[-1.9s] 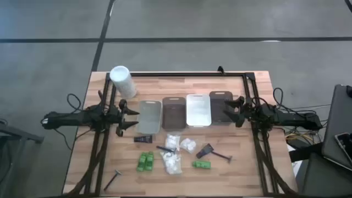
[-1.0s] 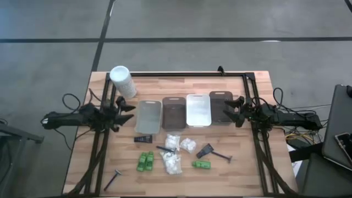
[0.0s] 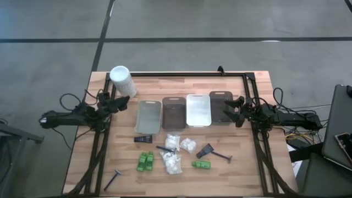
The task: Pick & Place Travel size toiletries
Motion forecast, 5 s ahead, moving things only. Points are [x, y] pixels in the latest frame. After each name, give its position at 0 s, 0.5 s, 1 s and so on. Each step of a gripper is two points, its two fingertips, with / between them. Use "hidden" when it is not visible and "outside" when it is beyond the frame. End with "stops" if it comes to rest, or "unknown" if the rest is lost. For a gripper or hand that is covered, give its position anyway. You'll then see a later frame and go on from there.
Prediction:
robot's left gripper: [134, 99]/[130, 100] [142, 110]/[140, 111] [136, 122]/[137, 126] [130, 123]/[133, 128] [120, 139]/[122, 145] [110, 159]/[113, 167] [110, 169]/[112, 177] [111, 174]/[114, 182] [114, 170]/[116, 175] [122, 168]/[122, 169] [139, 144]/[139, 144]

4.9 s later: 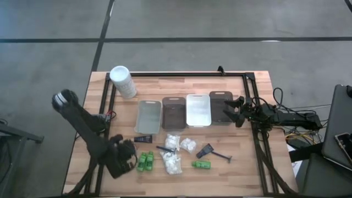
white plastic packet: [169, 157] [169, 157] [169, 157] [169, 157] [169, 157] [169, 157] [169, 157] [169, 157] [168, 157] [168, 156] [163, 149]
robot's left gripper: [134, 151]/[134, 152] [147, 117]/[148, 117] [146, 113]/[148, 113] [148, 113]/[152, 115] [151, 143]/[149, 151] [158, 153]/[156, 161] [161, 151]/[159, 158] [164, 147]/[161, 154] [164, 143]/[162, 150] [163, 145]/[162, 148] [160, 145]/[160, 147]

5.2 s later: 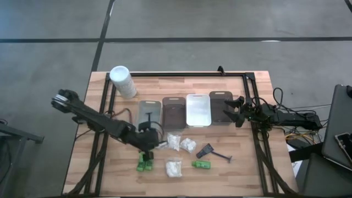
dark blue razor: [158, 144] [160, 150] [161, 157] [162, 164] [162, 164] [162, 164] [163, 166] [168, 163] stops
robot's left gripper: [158, 143]/[158, 145] [156, 154]/[156, 156] [157, 158]/[158, 162] [156, 164]/[156, 167] [156, 164]/[156, 170] [160, 162]/[160, 171] [162, 166]/[162, 168] [163, 163]/[163, 163] [157, 143]/[157, 144] [159, 162]/[160, 169] [160, 161]/[161, 167]

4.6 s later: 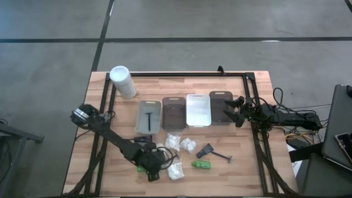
dark blue razor: [169, 162] [170, 161] [170, 160] [172, 158] [162, 140] [147, 116] [145, 116] [145, 120] stops
robot's left gripper: [160, 162]/[160, 169] [161, 162]/[161, 169] [163, 162]/[163, 166] [164, 162]/[164, 163] [165, 149]/[165, 150] [145, 120]/[146, 120] [143, 123]/[146, 123] [148, 123]/[151, 126] [152, 120]/[153, 126] [154, 103]/[156, 108] [155, 94]/[158, 97]
robot's right gripper: [222, 110]/[224, 102] [222, 110]/[224, 102] [222, 110]/[224, 102] [222, 110]/[224, 102] [223, 110]/[224, 102] [222, 110]/[224, 102] [222, 110]/[224, 102] [222, 110]/[224, 102] [222, 110]/[224, 102] [229, 101]/[226, 98] [220, 113]/[216, 110]

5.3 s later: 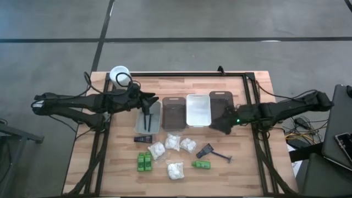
small green bottle: [202, 164] [202, 164] hidden hidden hidden [209, 147] [220, 118] [223, 114] hidden hidden [220, 117]
robot's left gripper: [155, 94]/[158, 97] [158, 99]/[160, 105] [159, 104]/[160, 110] [159, 105]/[160, 112] [159, 105]/[160, 112] [160, 104]/[161, 111] [159, 104]/[160, 111] [155, 107]/[156, 114] stops
robot's right gripper: [208, 127]/[211, 122] [206, 149]/[210, 139] [202, 172]/[204, 158] [199, 173]/[200, 160] [200, 170]/[202, 161] [202, 160]/[205, 157] [220, 109]/[224, 109] [219, 109]/[226, 110] [210, 110]/[221, 108] [207, 148]/[214, 139] [204, 162]/[203, 149]

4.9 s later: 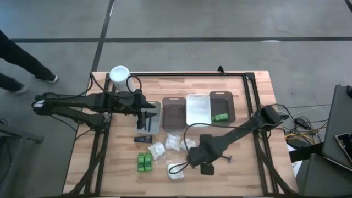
robot's right gripper: [204, 163]/[203, 150] [203, 158]/[201, 147] [205, 156]/[203, 147] [202, 152]/[202, 149] [205, 128]/[207, 127] [198, 108]/[200, 108] [192, 114]/[199, 113] [202, 127]/[211, 122] [218, 157]/[222, 148] [219, 165]/[220, 157] [219, 164]/[219, 156]

